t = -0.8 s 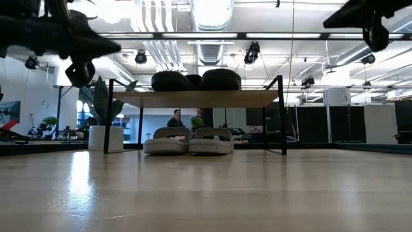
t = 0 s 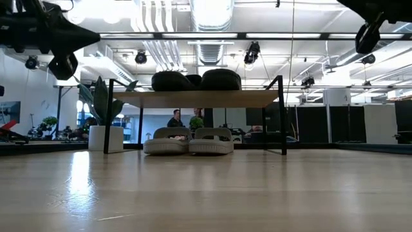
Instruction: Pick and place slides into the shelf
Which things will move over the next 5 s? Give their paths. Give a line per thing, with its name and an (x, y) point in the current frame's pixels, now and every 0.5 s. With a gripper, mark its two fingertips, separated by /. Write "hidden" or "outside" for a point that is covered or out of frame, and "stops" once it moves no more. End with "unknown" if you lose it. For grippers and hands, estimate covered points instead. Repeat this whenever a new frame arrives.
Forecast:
robot's left gripper: (100, 43)/(100, 43) (101, 47)/(101, 47) (101, 46)/(101, 46) (101, 46)/(101, 46) (95, 62)/(95, 62) (97, 90)/(97, 90) stops
robot's right gripper: outside outside (297, 12)/(297, 12) (315, 26)/(315, 26) (319, 45)/(319, 45) (317, 67)/(317, 67) stops

